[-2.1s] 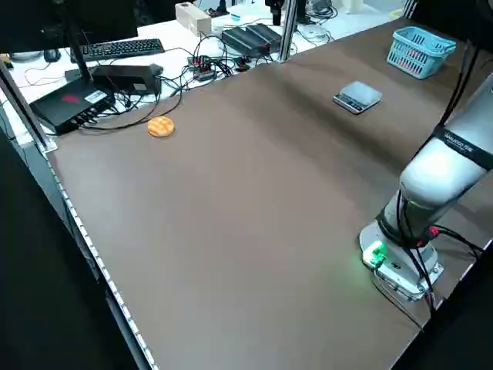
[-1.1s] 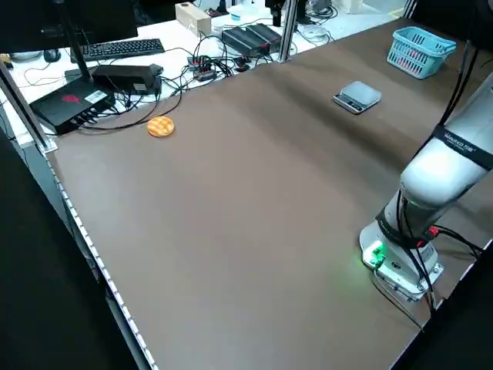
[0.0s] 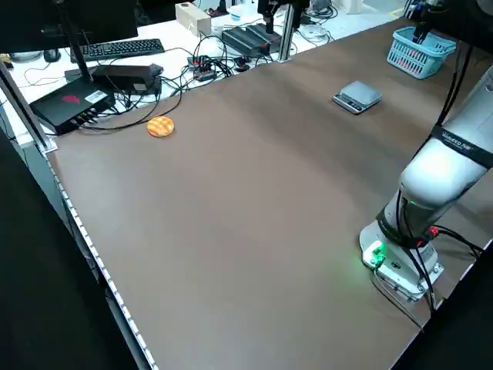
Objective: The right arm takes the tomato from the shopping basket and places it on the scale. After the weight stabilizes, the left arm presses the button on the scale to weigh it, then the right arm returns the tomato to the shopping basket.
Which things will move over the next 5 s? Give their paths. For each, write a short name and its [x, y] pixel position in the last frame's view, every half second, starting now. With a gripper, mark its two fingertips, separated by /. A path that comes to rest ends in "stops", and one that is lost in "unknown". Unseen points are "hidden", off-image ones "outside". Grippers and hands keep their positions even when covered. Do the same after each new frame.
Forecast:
red tomato: [414, 55] [414, 55] [414, 55] [415, 54] [416, 52] [420, 31] [416, 25] [399, 39] [382, 57] [368, 77] [367, 79]
left black gripper: [270, 33]/[295, 29] [268, 41]/[293, 37] [266, 49]/[291, 44] [266, 55]/[293, 50] [269, 55]/[301, 51] [272, 47]/[304, 46] [275, 44]/[306, 45] [279, 47]/[306, 50] [288, 51]/[310, 55] [304, 56]/[320, 61] [317, 63]/[327, 66]
right black gripper: [414, 45]/[421, 39] [414, 49]/[420, 43] [413, 54]/[419, 47] [413, 56]/[419, 50] [414, 54]/[420, 48] [418, 33]/[424, 28] [414, 26]/[419, 21] [397, 40]/[402, 34] [380, 57]/[385, 52] [367, 76]/[372, 71] [366, 78]/[372, 73]

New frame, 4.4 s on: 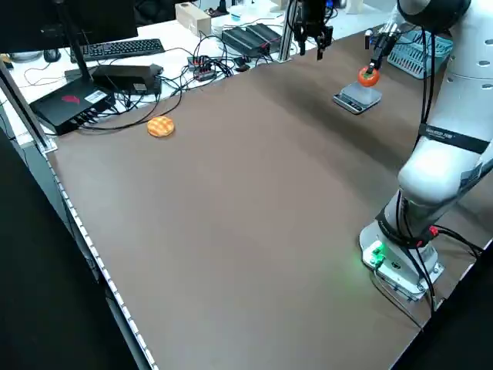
left black gripper: [302, 55]/[319, 60] [314, 62]/[325, 65] [327, 69]/[332, 70] [336, 77]/[338, 77] [342, 86]/[344, 87] [348, 95]/[350, 96] [350, 99]/[352, 100] [351, 101]/[354, 102] stops

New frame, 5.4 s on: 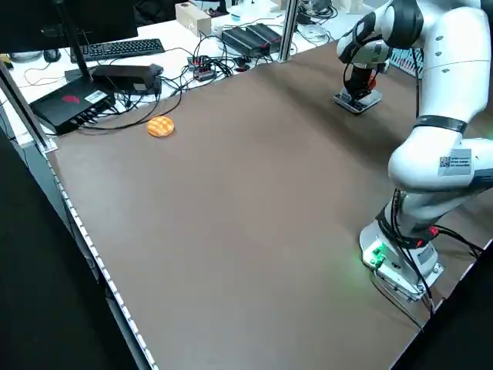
left black gripper: [351, 103]/[354, 103] [351, 103]/[354, 103] [351, 103]/[354, 103] [352, 103]/[354, 103] [352, 103]/[354, 103] [336, 88]/[341, 90] [320, 73]/[328, 76] [304, 60]/[317, 64] [289, 53]/[309, 57] [274, 44]/[302, 50] [269, 29]/[298, 32]
right black gripper: [366, 80]/[372, 76] [366, 80]/[372, 76] [366, 80]/[372, 75] [367, 79]/[373, 74] [368, 77]/[374, 72] outside outside outside outside [373, 56]/[381, 52] [363, 72]/[372, 67]

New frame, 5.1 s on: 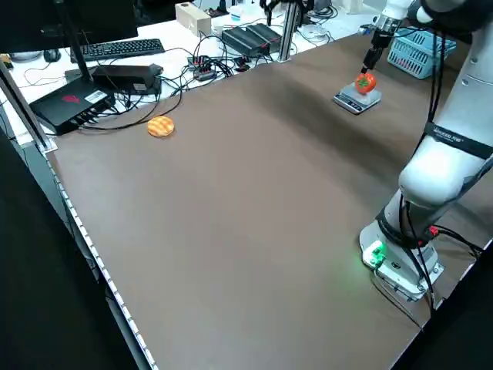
red tomato: [365, 82] [365, 81] [364, 79] [377, 66] [398, 46] [418, 25] [422, 29] [418, 45] [416, 50] [414, 54] [414, 54]
left black gripper: [268, 27]/[297, 30] [274, 25]/[300, 28] [279, 23]/[302, 26] [282, 24]/[304, 25] [285, 26]/[306, 24] [287, 28]/[308, 24] [285, 26]/[306, 23] [283, 23]/[304, 22] stops
right black gripper: [362, 74]/[371, 69] [361, 77]/[369, 71] [361, 80]/[368, 74] [373, 69]/[380, 62] [394, 48]/[401, 42] [414, 28]/[421, 21] [419, 31]/[426, 25] [415, 46]/[422, 40] [414, 50]/[420, 45] stops

